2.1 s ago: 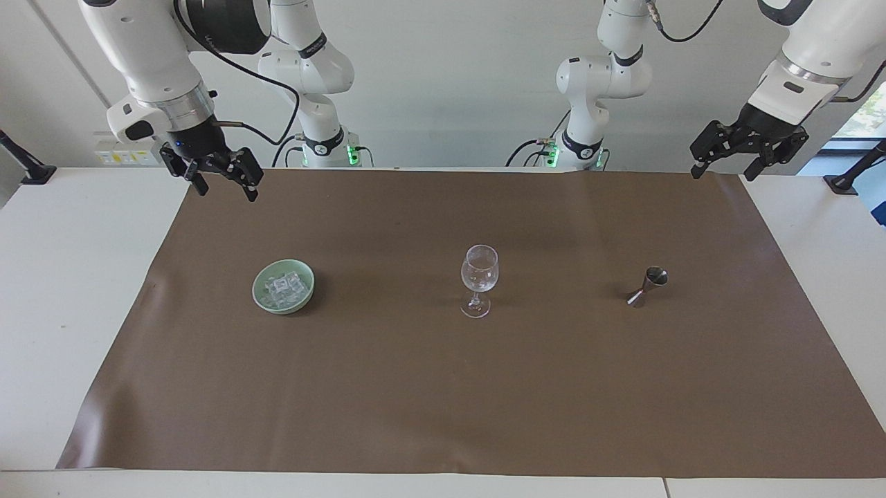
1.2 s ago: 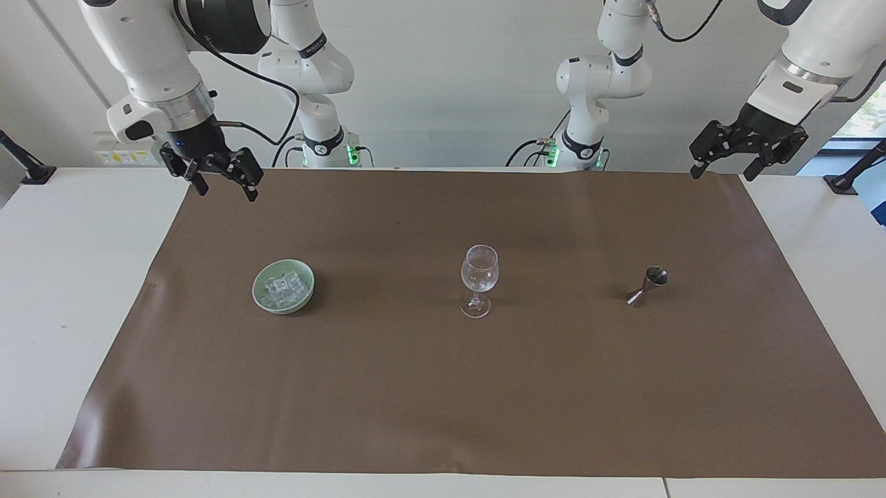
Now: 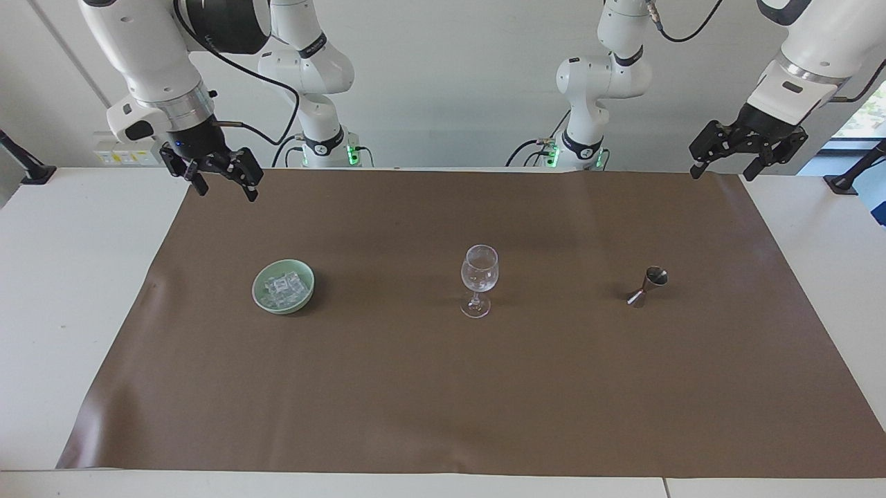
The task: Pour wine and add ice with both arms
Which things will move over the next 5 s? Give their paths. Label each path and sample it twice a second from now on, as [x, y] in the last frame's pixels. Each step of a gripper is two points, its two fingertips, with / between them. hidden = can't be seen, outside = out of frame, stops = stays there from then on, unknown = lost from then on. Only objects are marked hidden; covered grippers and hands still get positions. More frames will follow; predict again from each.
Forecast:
robot's left gripper: [697, 174]/[747, 176] [701, 188]/[750, 189] [710, 233]/[754, 232] [721, 261]/[751, 251] [738, 279]/[738, 259] [731, 300]/[709, 272] [727, 300]/[703, 269] [749, 294]/[720, 264] [727, 291]/[702, 260] [718, 287]/[695, 254] [705, 295]/[684, 262]

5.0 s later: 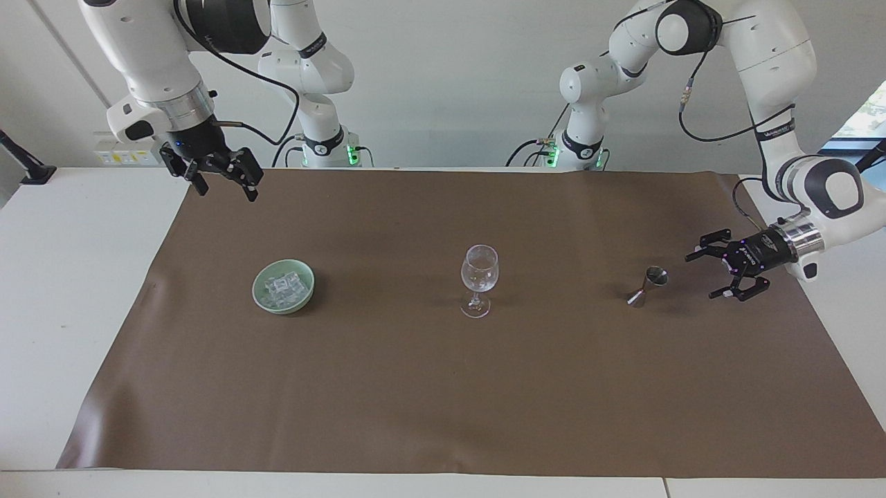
robot's left gripper: [707, 295]/[685, 262] [685, 295]/[665, 264] [676, 298]/[656, 268] [662, 298]/[643, 271] [659, 302]/[640, 275] [655, 302]/[636, 275] [653, 302]/[633, 276] [652, 302]/[633, 279] [651, 301]/[634, 280] [647, 299]/[636, 284] [644, 295]/[639, 289]

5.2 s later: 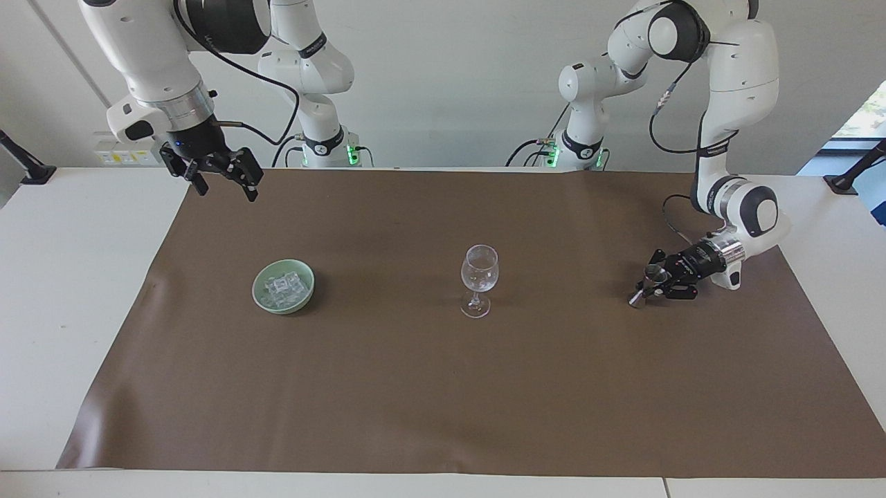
metal jigger: [649, 286] [654, 285] [649, 278] [632, 268] [608, 263] [573, 259] [535, 256] [519, 253] [510, 253] [516, 257] [517, 259]
robot's left gripper: [645, 296]/[640, 289] [653, 299]/[647, 291] [647, 292]/[641, 284] [630, 280]/[624, 272] [606, 276]/[601, 268] [572, 273]/[567, 265] [536, 270]/[531, 263] [520, 266]/[515, 260] [511, 266]/[507, 260] [515, 268]/[512, 264] [517, 269]/[514, 266]

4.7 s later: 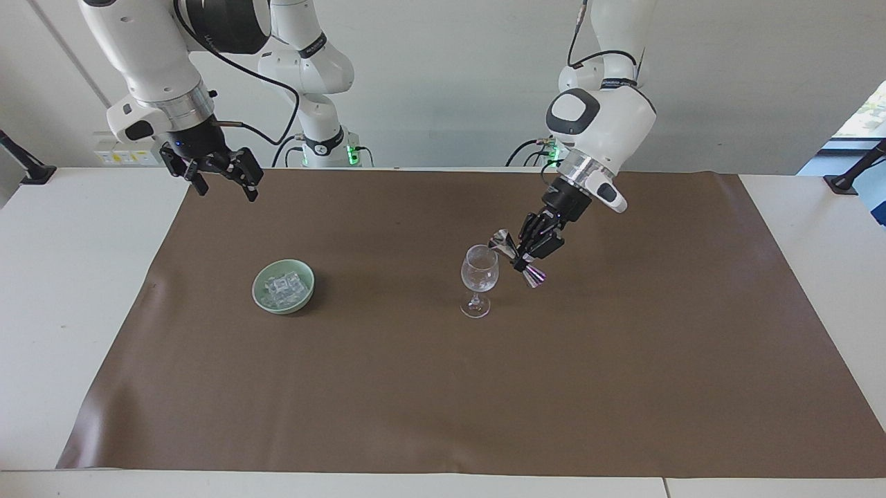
robot's left gripper: [518, 269]/[515, 265] [517, 270]/[515, 266] [518, 269]/[516, 267] [517, 269]/[515, 267] [519, 269]/[518, 267] [519, 267]/[519, 266] [508, 262]/[511, 263] [503, 260]/[507, 261] [502, 260]/[508, 262] [506, 261]/[511, 263] [515, 269]/[519, 270]

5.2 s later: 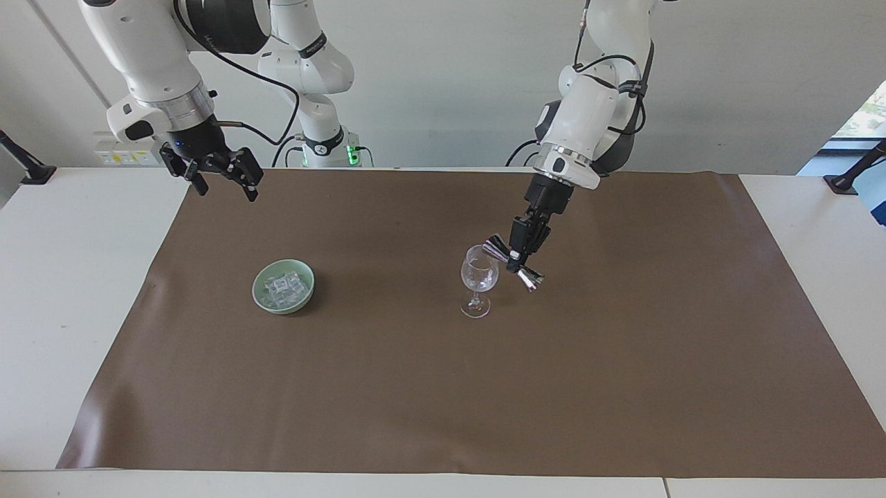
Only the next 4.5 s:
metal jigger: [514, 263] [536, 270] [579, 277] [625, 283] [652, 260] [676, 245] [697, 247] [708, 260] [708, 272] [703, 280]
robot's left gripper: [512, 271]/[515, 271] [536, 279]/[539, 276] [579, 287]/[581, 284] [624, 293]/[625, 288] [651, 271]/[650, 265] [676, 257]/[672, 250] [697, 261]/[690, 253] [704, 272]/[696, 265] [707, 287]/[700, 279] [701, 296]/[693, 289]
robot's right gripper: [206, 192]/[252, 198] [206, 192]/[252, 198] [208, 192]/[254, 197] [218, 196]/[265, 199] [233, 233]/[279, 229] [247, 265]/[290, 256] [255, 282]/[296, 273] [259, 284]/[295, 276] [265, 286]/[294, 279] [271, 286]/[289, 281]

